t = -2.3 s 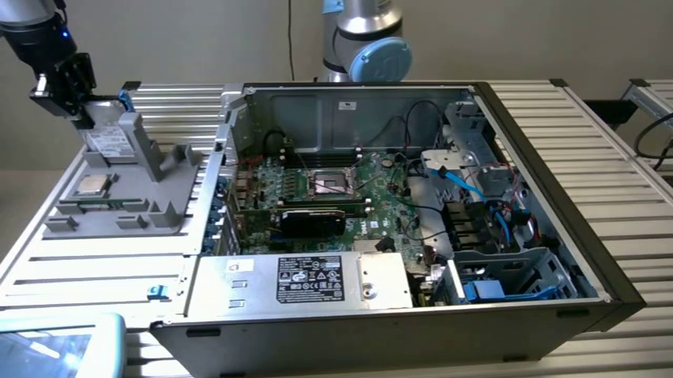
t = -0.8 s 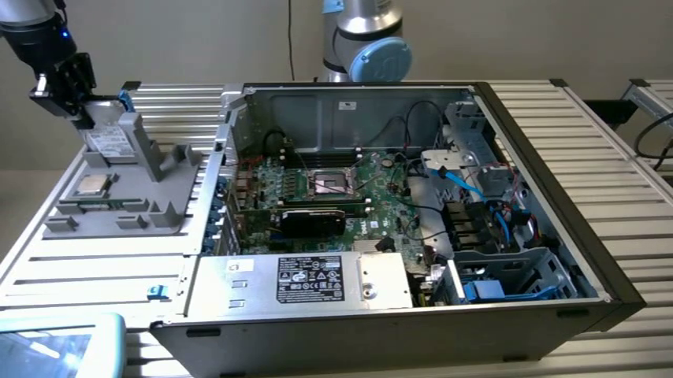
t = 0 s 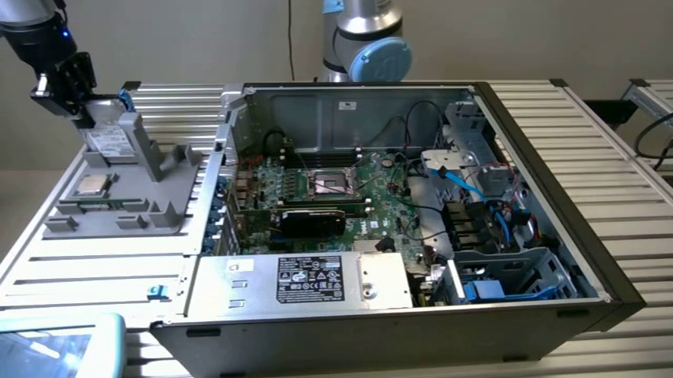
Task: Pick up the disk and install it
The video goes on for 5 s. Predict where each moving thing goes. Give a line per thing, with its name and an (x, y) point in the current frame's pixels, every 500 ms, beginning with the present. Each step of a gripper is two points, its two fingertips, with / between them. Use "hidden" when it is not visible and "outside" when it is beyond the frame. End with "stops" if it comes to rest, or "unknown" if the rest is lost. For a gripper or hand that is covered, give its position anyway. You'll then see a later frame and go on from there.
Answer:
hard disk in blue caddy: (109, 129) (110, 129) (110, 128) (110, 128) (110, 128) (110, 128) (109, 126) (107, 122) (104, 116) (100, 106) (96, 96)
gripper: (96, 120)/(90, 130) (97, 119)/(90, 129) (97, 118)/(91, 129) (97, 118)/(91, 129) (97, 119)/(91, 128) (97, 119)/(91, 129) (96, 117)/(90, 127) (93, 113)/(87, 123) (88, 104)/(81, 114) (83, 95)/(76, 105) (77, 85)/(69, 95)

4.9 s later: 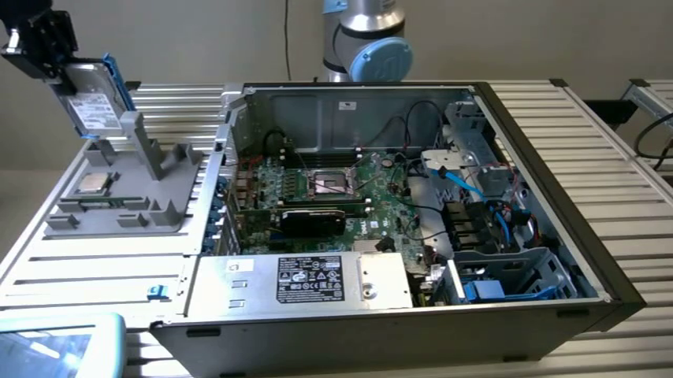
hard disk in blue caddy: (97, 99) (91, 88) (86, 77) (82, 66) (78, 59) (76, 53) (78, 50) (79, 45) (80, 41) (81, 36) (85, 30)
gripper: (78, 87)/(71, 97) (71, 76)/(64, 86) (64, 64)/(56, 74) (58, 54)/(50, 63) (55, 45)/(46, 55) (55, 40)/(46, 50) (56, 36)/(47, 46) (57, 32)/(47, 41) (57, 26)/(47, 35) (57, 20)/(47, 29) (59, 13)/(49, 22)

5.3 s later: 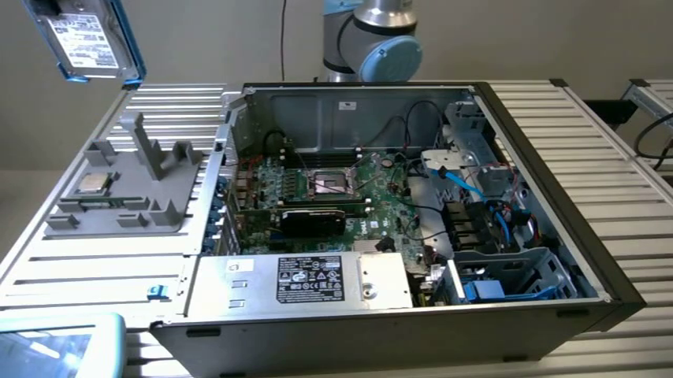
hard disk in blue caddy: (87, 26) (95, 22) (104, 18) (116, 16) (123, 16) (129, 17) (135, 18) (142, 19) (149, 20) (156, 23) (164, 25)
gripper: (62, 9)/(52, 18) (69, 3)/(58, 12) outside/(68, 9) outside/(79, 7) outside/(88, 6) outside/(96, 5) outside/(101, 6) outside/(102, 9) (113, 3)/(104, 12) (121, 5)/(111, 15) (132, 7)/(123, 17)

